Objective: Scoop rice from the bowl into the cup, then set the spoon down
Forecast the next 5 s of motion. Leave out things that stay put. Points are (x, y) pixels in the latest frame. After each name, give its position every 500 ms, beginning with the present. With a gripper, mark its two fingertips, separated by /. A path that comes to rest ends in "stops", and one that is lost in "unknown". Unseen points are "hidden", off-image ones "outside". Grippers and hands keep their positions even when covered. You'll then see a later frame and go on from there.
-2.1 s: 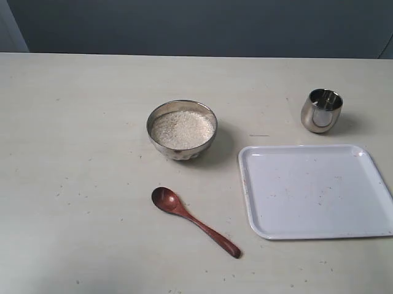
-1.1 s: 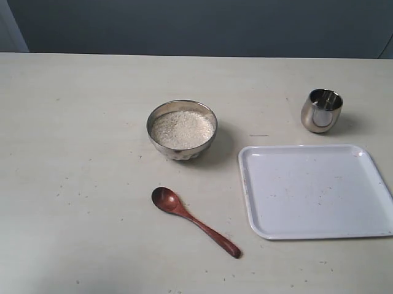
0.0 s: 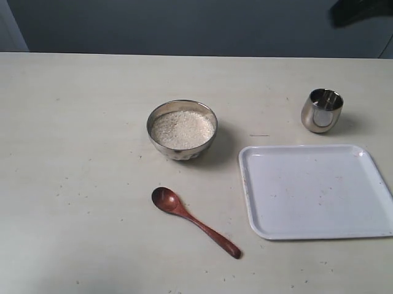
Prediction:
dark red wooden spoon: (193, 220) (193, 220) (193, 220) (193, 220) (193, 220) (195, 221) (228, 143) (212, 107) (215, 113) (215, 123) (209, 124)
robot's right gripper: (324, 24)/(330, 23) (212, 179)/(226, 168) (210, 245)/(223, 227) (205, 245)/(220, 228) (204, 260)/(217, 241) (213, 252)/(219, 243) (255, 162)/(260, 152) (254, 102)/(252, 93) (253, 97)/(249, 88) (249, 110)/(245, 103) (232, 121)/(228, 113)

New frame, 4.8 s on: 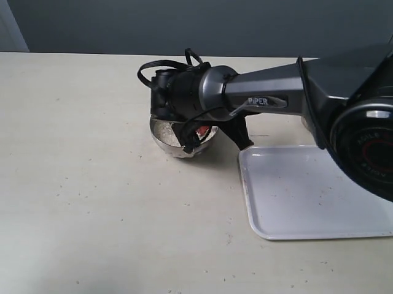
dark red wooden spoon: (214, 123) (202, 127) (196, 127) (200, 123) (199, 115) (201, 115) (202, 118) (218, 110) (245, 122) (291, 109) (338, 103)
robot's right gripper: (247, 115)/(242, 107) (232, 128)/(229, 120) (226, 135)/(225, 127) (232, 133)/(231, 125) (229, 130)/(229, 123) (229, 134)/(231, 126) (229, 141)/(232, 134) (243, 133)/(247, 126) (265, 152)/(270, 146) (307, 136)/(313, 131) (354, 131)/(362, 127)

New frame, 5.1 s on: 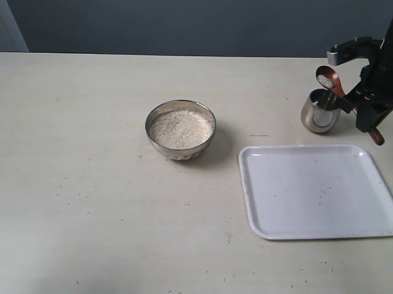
dark red wooden spoon: (348, 103) (358, 103) (359, 103) (361, 104) (357, 106) (359, 100) (359, 100) (353, 100) (361, 99) (363, 99) (356, 103)
robot's right gripper: (362, 131)/(370, 127) (375, 131)/(382, 127) (376, 131)/(383, 127) (379, 131)/(387, 127) (373, 133)/(381, 128) (377, 126)/(385, 121) (377, 127)/(384, 122) (375, 126)/(382, 121) (383, 125)/(391, 120) (386, 126)/outside (379, 127)/(387, 121)

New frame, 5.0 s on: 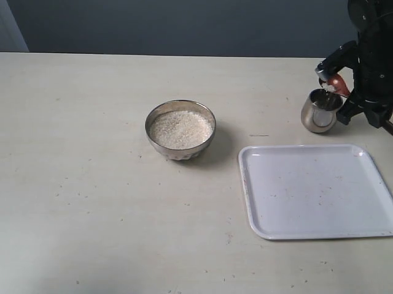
dark red wooden spoon: (356, 103) (363, 101) (361, 109) (359, 102) (357, 105) (356, 102) (350, 109) (342, 106) (324, 105) (299, 156) (297, 189)
robot's right gripper: (379, 127)/(387, 121) (381, 123)/(388, 117) (384, 135)/(391, 129) (386, 126)/outside (382, 125)/(389, 117) (385, 122)/(392, 114) (377, 129)/(384, 122) (370, 133)/(378, 127) (321, 131)/(331, 127) (309, 194)/(319, 191) (304, 219)/(313, 217)

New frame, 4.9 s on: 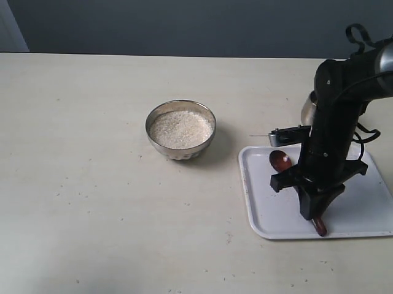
robot's right gripper: (305, 219)/(314, 216) (303, 218)/(318, 215) (334, 127)/(334, 127) (384, 153)/(384, 153) outside outside outside outside outside stops

